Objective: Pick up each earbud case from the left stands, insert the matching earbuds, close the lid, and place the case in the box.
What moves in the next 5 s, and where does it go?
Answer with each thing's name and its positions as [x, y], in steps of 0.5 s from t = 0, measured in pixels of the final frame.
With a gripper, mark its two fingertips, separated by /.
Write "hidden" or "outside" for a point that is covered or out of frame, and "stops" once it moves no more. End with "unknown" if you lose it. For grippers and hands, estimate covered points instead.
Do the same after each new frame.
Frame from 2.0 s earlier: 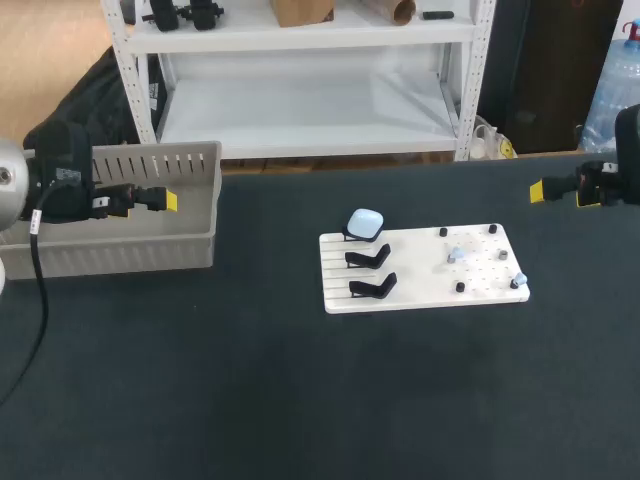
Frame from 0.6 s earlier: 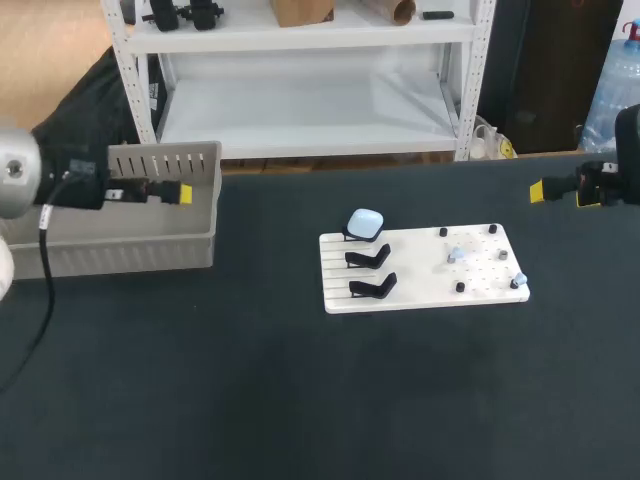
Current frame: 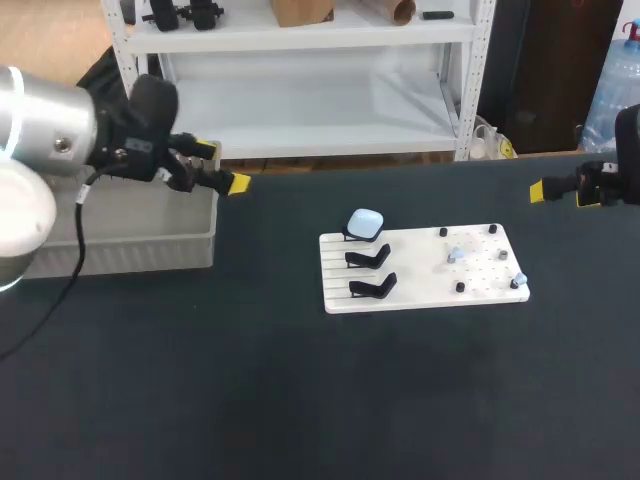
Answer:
robot's left gripper: [215, 154]/[244, 182] [275, 158]/[284, 197] [309, 178]/[314, 215] [320, 193]/[319, 228] [331, 202]/[331, 234] [343, 211]/[344, 230] [351, 215]/[352, 231] [357, 218]/[357, 232] [359, 218]/[360, 232] stops

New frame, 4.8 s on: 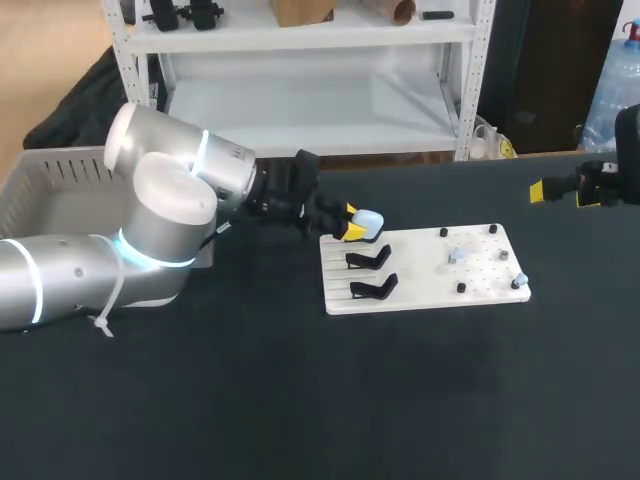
light blue earbud case: [366, 224] [371, 216] [375, 209] [378, 204] [379, 206] [388, 215] stops
robot's left gripper: [363, 222]/[363, 232] [361, 199]/[361, 209] [375, 198]/[375, 209] [375, 201]/[376, 213] [376, 201]/[377, 213] [387, 213]/[388, 225] stops
robot's right gripper: [535, 196]/[579, 200] [535, 196]/[579, 200] [535, 196]/[579, 200] [535, 196]/[579, 200] [535, 196]/[579, 200] [521, 199]/[563, 203] [497, 229]/[537, 225] [460, 241]/[504, 236] [425, 238]/[473, 234] [406, 236]/[456, 232] [394, 234]/[445, 231]

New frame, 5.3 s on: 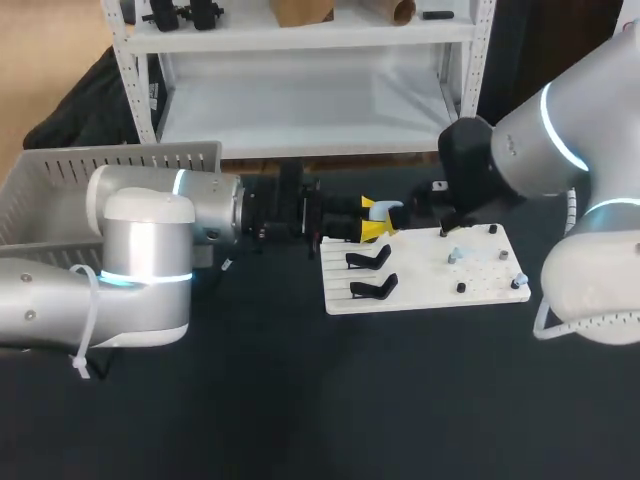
robot's right gripper: [393, 229]/[443, 228] [392, 225]/[442, 225] [394, 224]/[444, 224] [394, 212]/[444, 213] [432, 204]/[484, 202] [488, 239]/[548, 231] [510, 280]/[551, 270] [512, 279]/[546, 265] [518, 286]/[541, 274] [516, 285]/[536, 275] [518, 286]/[535, 278]

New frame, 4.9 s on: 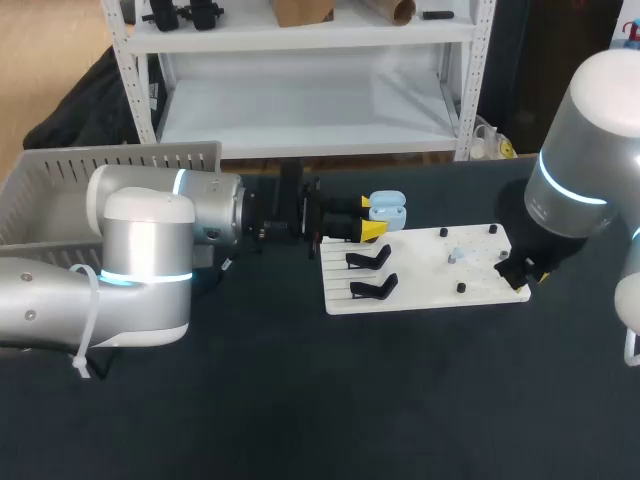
light blue earbud: hidden hidden hidden hidden [509, 239] [473, 221] [437, 203] [420, 202] [403, 201] [391, 201] [389, 202]
robot's right gripper: [518, 286]/[535, 277] [519, 287]/[534, 280] [521, 286]/[530, 282] [523, 272]/[532, 268] [499, 241]/[511, 238] [444, 222]/[457, 220] [433, 211]/[446, 210] [416, 213]/[428, 215] [406, 208]/[418, 209] [389, 203]/[400, 206] [388, 203]/[398, 206]

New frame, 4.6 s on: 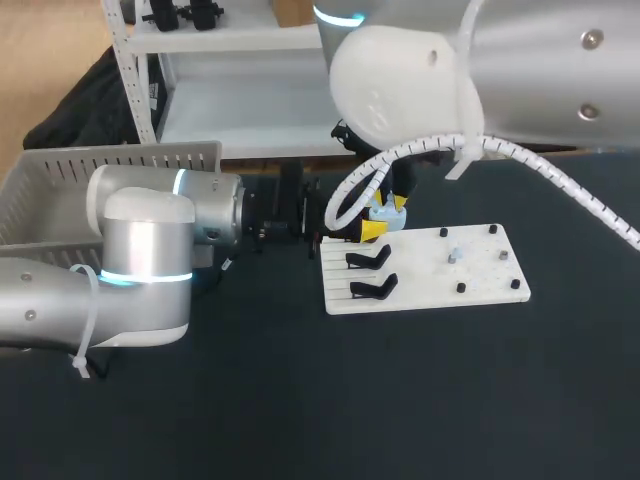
robot's right gripper: [390, 204]/[401, 207] [389, 204]/[399, 207] [388, 205]/[398, 208] [390, 207]/[400, 211] [390, 209]/[400, 213] [392, 210]/[402, 214] [393, 208]/[403, 212] [393, 210]/[403, 214] [392, 210]/[402, 213] [385, 205]/[402, 211] [391, 185]/[411, 192]

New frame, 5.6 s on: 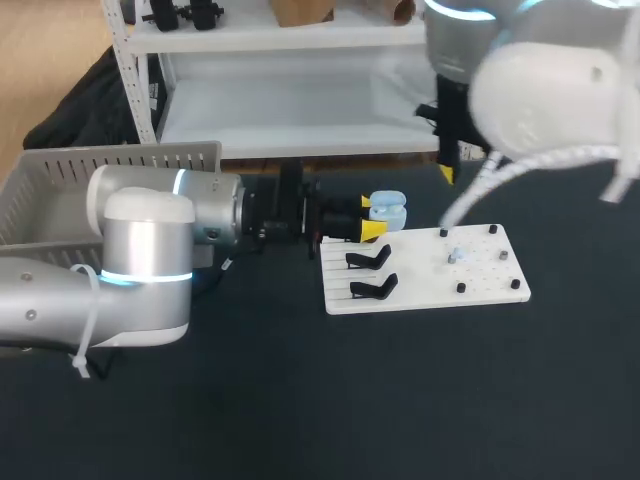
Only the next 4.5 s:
robot's right gripper: [461, 181]/[487, 191] [482, 188]/[509, 199] [480, 214]/[508, 222] [460, 233]/[488, 240] [450, 243]/[476, 250] [449, 252]/[473, 260] [450, 253]/[471, 261] [453, 255]/[467, 260] [454, 256]/[463, 259] [454, 250]/[463, 254]

